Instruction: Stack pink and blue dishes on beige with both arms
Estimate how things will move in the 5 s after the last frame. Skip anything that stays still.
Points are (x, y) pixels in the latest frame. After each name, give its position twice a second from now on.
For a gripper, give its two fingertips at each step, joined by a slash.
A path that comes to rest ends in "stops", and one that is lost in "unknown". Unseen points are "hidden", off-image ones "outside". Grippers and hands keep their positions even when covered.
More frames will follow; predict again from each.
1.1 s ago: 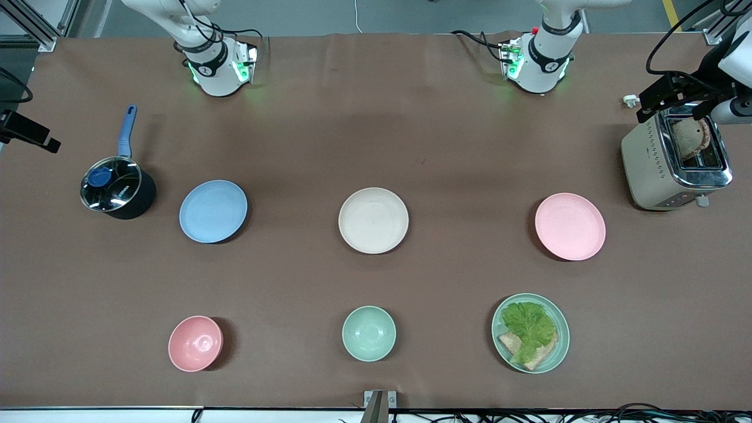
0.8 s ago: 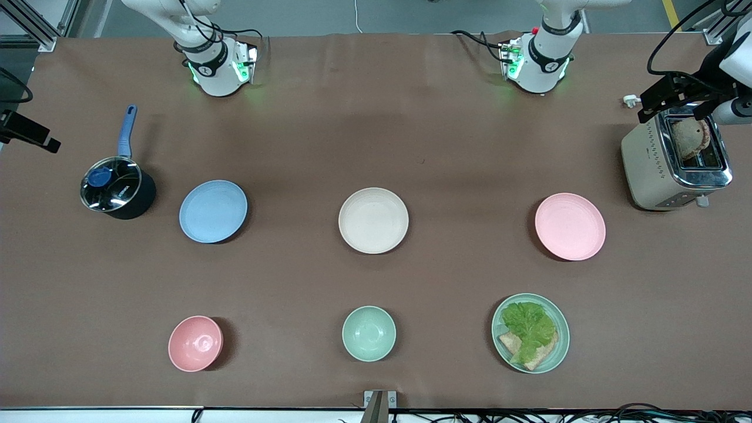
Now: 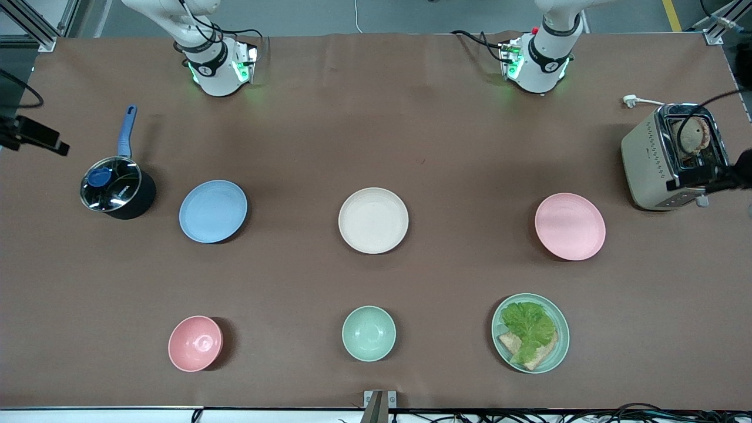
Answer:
blue plate: (213, 211) (213, 211) (213, 211) (213, 211) (213, 211) (213, 212) (208, 213) (186, 213) (221, 221) (285, 225) (325, 220)
pink plate: (570, 227) (570, 227) (570, 227) (569, 227) (568, 227) (562, 225) (522, 220) (446, 221) (403, 214) (384, 213) (378, 214)
robot's left gripper: (669, 188)/(704, 190) (635, 224)/(664, 231) (610, 233)/(631, 240) (601, 235)/(613, 240) (598, 238)/(601, 239) (595, 236)/(596, 236) (558, 228)/(559, 228) (481, 223)/(483, 223) (434, 210)/(436, 210) (413, 207)/(415, 207) (408, 218)/(424, 217)
robot's right gripper: (23, 147)/(67, 152) (94, 203)/(128, 200) (142, 220)/(168, 213) (163, 225)/(186, 217) (176, 223)/(194, 216) (184, 221)/(193, 218) (189, 220)/(191, 220) (156, 218)/(158, 217) (182, 219)/(183, 219) (252, 224)/(254, 225) (295, 213)/(297, 213)

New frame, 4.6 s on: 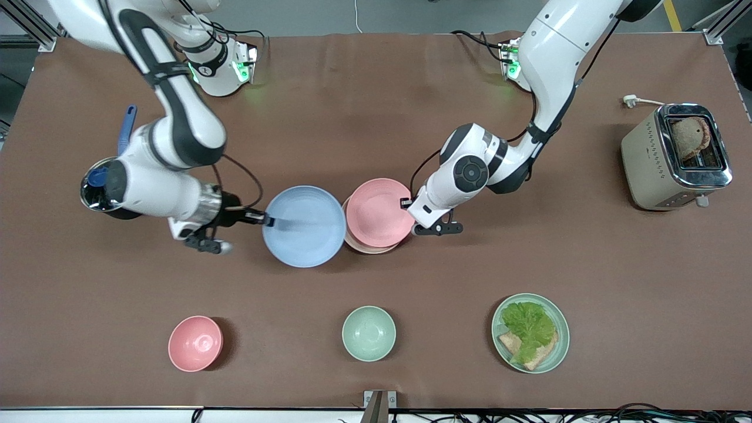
blue plate: (304, 226) (333, 217) (360, 210) (374, 209) (374, 212) stops
robot's left gripper: (412, 209)/(414, 209) (413, 228)/(435, 227) (483, 251)/(521, 253) (574, 207)/(622, 205) (636, 151)/(690, 150) (646, 134)/(701, 133) stops
robot's right gripper: (268, 222)/(270, 222) (300, 213)/(302, 213) (333, 202)/(335, 202) (343, 204)/(344, 204) (344, 205)/(347, 205) (336, 208)/(349, 211) (274, 212)/(302, 216) (152, 190)/(188, 200) (36, 155)/(81, 167) outside/(44, 152) (1, 145)/(49, 155)

